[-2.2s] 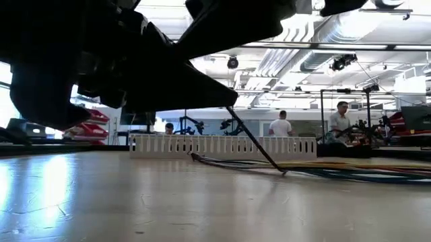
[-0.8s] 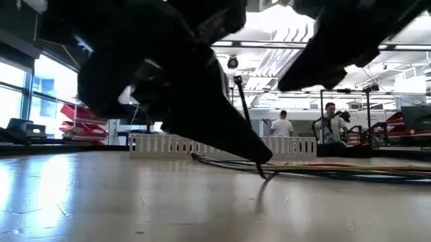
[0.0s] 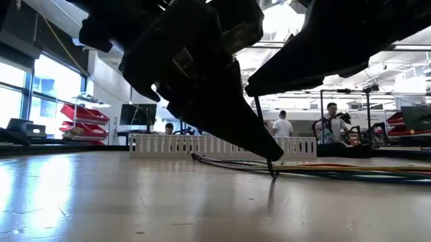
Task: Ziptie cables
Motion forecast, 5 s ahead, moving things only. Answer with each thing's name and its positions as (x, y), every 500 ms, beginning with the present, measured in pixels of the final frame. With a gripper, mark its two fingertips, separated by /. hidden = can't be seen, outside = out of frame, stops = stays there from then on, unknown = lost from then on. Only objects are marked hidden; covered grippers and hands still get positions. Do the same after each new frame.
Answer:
black zip tie: (264, 138) (264, 138) (261, 137) (268, 135) (265, 131) (260, 125) (263, 127) (260, 135) (260, 136) (258, 138) (256, 140)
left gripper: (279, 157)/(283, 153) (277, 157)/(281, 153) (269, 150)/(273, 145) (263, 137)/(266, 132) (266, 129)/(268, 124) (266, 121)/(270, 116) (266, 127)/(270, 122) (264, 152)/(268, 146) (264, 154)/(269, 148) (261, 158)/(265, 153) (258, 163)/(263, 158)
right gripper: (248, 91)/(251, 82) (249, 95)/(248, 89) (255, 93)/(253, 86) (259, 91)/(257, 83) (255, 82)/(253, 75) (251, 68)/(249, 60) (259, 68)/(257, 58) (279, 75)/(278, 59) (287, 138)/(278, 129) (268, 153)/(259, 138) (258, 158)/(249, 144)

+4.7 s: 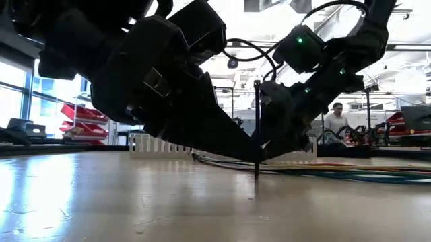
left gripper: (259, 160)/(263, 155) (258, 165)/(263, 160) (258, 166)/(263, 160) (257, 166)/(262, 161) (258, 165)/(262, 160) (259, 165)/(263, 159) (259, 165)/(263, 159) (258, 166)/(263, 160) (258, 165)/(263, 159) (262, 161)/(267, 155) (271, 152)/(275, 145)
right gripper: (260, 159)/(251, 142) (256, 157)/(247, 145) (250, 158)/(242, 145) (246, 156)/(239, 144) (250, 154)/(244, 145) (244, 149)/(241, 143) (237, 144)/(235, 138) (236, 143)/(234, 136) (238, 141)/(236, 135) (243, 137)/(241, 131) (252, 128)/(250, 122)

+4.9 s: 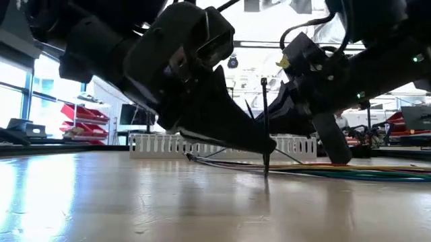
left gripper: (271, 151)/(275, 144) (269, 157)/(274, 151) (268, 155)/(273, 149) (267, 147)/(272, 141) (266, 147)/(271, 141) (267, 146)/(271, 140) (269, 143)/(274, 136) (272, 139)/(276, 132) stops
right gripper: (253, 130)/(251, 123) (249, 123)/(247, 117) (248, 120)/(246, 113) (249, 118)/(247, 111) (253, 117)/(250, 110) (255, 117)/(252, 110) (255, 117)/(253, 110) (256, 117)/(254, 110) (257, 116)/(255, 109) (253, 114)/(251, 106) (256, 108)/(253, 100)

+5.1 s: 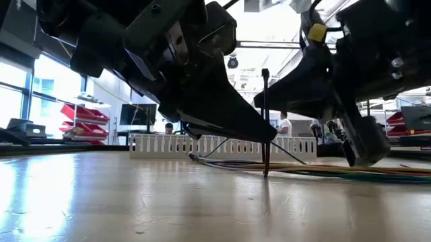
black zip tie: (265, 124) (265, 125) (263, 125) (265, 124) (265, 123) (265, 123) (265, 123) (266, 122) (267, 119) (269, 115) (268, 115)
left gripper: (272, 139)/(277, 132) (272, 139)/(277, 132) (272, 139)/(277, 132) (272, 138)/(277, 131) (273, 137)/(277, 130) (273, 137)/(277, 130) (273, 137)/(277, 130) (273, 137)/(277, 130) (276, 132)/(281, 125) (281, 125)/(285, 118) (280, 126)/(285, 119)
right gripper: (257, 106)/(254, 99) (253, 114)/(251, 108) (247, 109)/(245, 101) (252, 110)/(250, 103) (253, 110)/(251, 103) (252, 109)/(250, 102) (255, 108)/(252, 101) (256, 104)/(253, 96) (256, 101)/(253, 93) stops

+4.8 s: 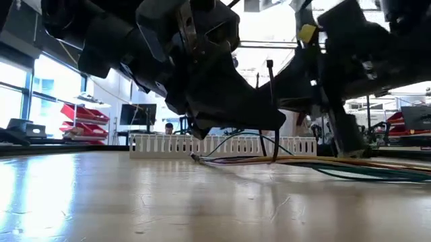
right gripper: (254, 100)/(252, 93) (255, 99)/(253, 92) (257, 103)/(255, 95) (259, 104)/(257, 96) (261, 105)/(259, 97) (259, 103)/(257, 95) (258, 101)/(256, 93) (259, 102)/(257, 94) (258, 101)/(256, 93) (260, 102)/(258, 94) (262, 104)/(260, 95)

